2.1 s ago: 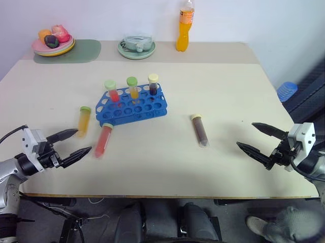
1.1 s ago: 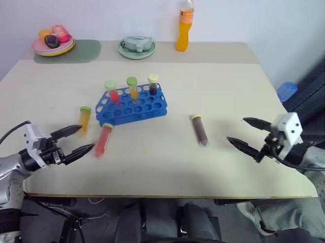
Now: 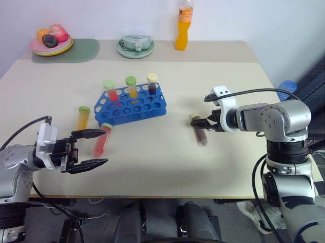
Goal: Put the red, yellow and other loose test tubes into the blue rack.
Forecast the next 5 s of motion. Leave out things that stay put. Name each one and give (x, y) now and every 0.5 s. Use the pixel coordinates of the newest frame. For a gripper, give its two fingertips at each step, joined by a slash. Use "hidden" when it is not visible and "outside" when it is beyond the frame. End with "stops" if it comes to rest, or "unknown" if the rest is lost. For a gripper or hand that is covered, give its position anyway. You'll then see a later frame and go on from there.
brown test tube with cream cap: (199, 130) (197, 129) (196, 129) (179, 122) (157, 104) (151, 94) (150, 93) (177, 116) (203, 135) stops
left gripper: (106, 132)/(108, 159) (110, 134)/(112, 162) (113, 135)/(114, 163) (112, 134)/(115, 161) (109, 132)/(114, 157) (106, 131)/(114, 156) (103, 131)/(112, 155) (104, 131)/(114, 155) (109, 130)/(117, 154) (111, 131)/(120, 156) (112, 133)/(121, 156)
right gripper: (207, 118)/(190, 124) (203, 120)/(189, 125) (200, 120)/(189, 125) (178, 112)/(170, 122) (157, 94)/(148, 104) (152, 83)/(142, 93) (152, 82)/(142, 91) (174, 109)/(168, 119) (198, 129)/(195, 143) (201, 127)/(195, 143) (205, 127)/(201, 142)

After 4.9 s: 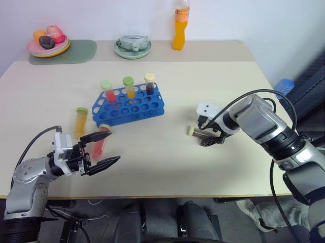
brown test tube with cream cap: (205, 135) (190, 122) (150, 95) (145, 90) (148, 92) (150, 93) (149, 93) (150, 93) (150, 97) (150, 99) (151, 99)
left gripper: (112, 133)/(120, 156) (112, 132)/(120, 156) (110, 131)/(120, 154) (106, 131)/(116, 153) (99, 129)/(112, 150) (97, 127)/(113, 147) (96, 125)/(113, 145) (91, 123)/(108, 141) (88, 123)/(106, 140) (90, 123)/(107, 137) (86, 121)/(106, 129)
right gripper: (205, 127)/(200, 144) (191, 118)/(185, 127) (152, 93)/(143, 100) (147, 88)/(138, 93) (151, 90)/(141, 95) (153, 91)/(143, 95) (152, 91)/(143, 96) (154, 91)/(144, 97) (158, 89)/(143, 98) (162, 90)/(147, 103) (179, 101)/(168, 118)

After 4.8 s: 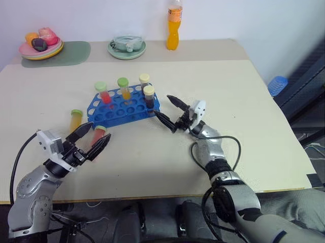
brown test tube with cream cap: (150, 99) (153, 99) (155, 99) (157, 99) (157, 99) (157, 99) (157, 99) (158, 99) (160, 99) stops
yellow test tube with green cap: (75, 126) (79, 124) (80, 123) (83, 122) (83, 122) (83, 121) (82, 121) (84, 117) (96, 98) (108, 80) (132, 88)
red test tube with pale green cap: (96, 143) (100, 142) (100, 141) (103, 140) (103, 140) (103, 139) (103, 139) (103, 139) (105, 139) stops
blue test tube rack: (123, 106) (127, 105) (129, 105) (131, 104) (131, 104) (131, 104) (132, 104) (132, 104) (133, 104) stops
left gripper: (93, 122)/(111, 134) (76, 119)/(100, 122) (81, 119)/(104, 125) (84, 117)/(106, 124) (76, 115)/(99, 118) (69, 112)/(92, 113) (70, 113)/(90, 112) (77, 109)/(91, 106) (90, 89)/(103, 90) (103, 68)/(115, 73) (127, 79)/(138, 83)
right gripper: (167, 95)/(153, 110) (198, 109)/(190, 131) (199, 112)/(194, 137) (200, 113)/(195, 139) (200, 112)/(195, 138) (200, 111)/(194, 136) (200, 110)/(193, 136) (199, 109)/(193, 135) (200, 108)/(192, 134) (200, 107)/(190, 132) (210, 103)/(194, 124)

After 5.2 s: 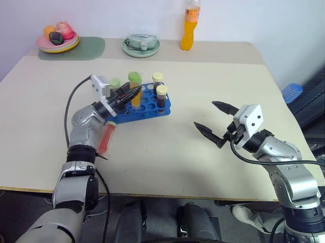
yellow test tube with green cap: (136, 92) (141, 93) (141, 100) (139, 103) (139, 106) stops
red test tube with pale green cap: (106, 138) (106, 139) (106, 139) (105, 139) (105, 139) (104, 140) (104, 140) (104, 140) (103, 142) (99, 90) (117, 99)
left gripper: (132, 82)/(142, 86) (138, 84)/(148, 89) (137, 92)/(147, 98) (119, 101)/(136, 107) (97, 112)/(119, 113) (92, 114)/(113, 123) (96, 123)/(117, 127) (102, 128)/(116, 129) (99, 131)/(111, 134) (88, 72)/(101, 74) (110, 88)/(122, 90)
right gripper: (212, 102)/(193, 122) (213, 103)/(194, 123) (212, 102)/(193, 122) (209, 103)/(192, 123) (205, 105)/(191, 127) (202, 113)/(190, 134) (202, 113)/(189, 134) (203, 113)/(190, 134) (203, 114)/(190, 134) (201, 108)/(189, 129) (208, 106)/(197, 128)

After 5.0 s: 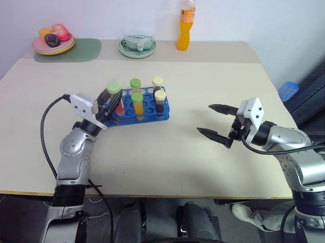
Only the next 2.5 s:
red test tube with pale green cap: (117, 99) (116, 102) (115, 105) (115, 109) stops
left gripper: (110, 88)/(122, 90) (108, 91)/(122, 94) (107, 93)/(124, 98) (109, 94)/(131, 105) (109, 107)/(130, 118) (114, 116)/(132, 129)
right gripper: (208, 106)/(197, 128) (210, 104)/(198, 127) (211, 104)/(199, 126) (209, 104)/(197, 126) (214, 107)/(201, 127) (233, 120)/(220, 137)

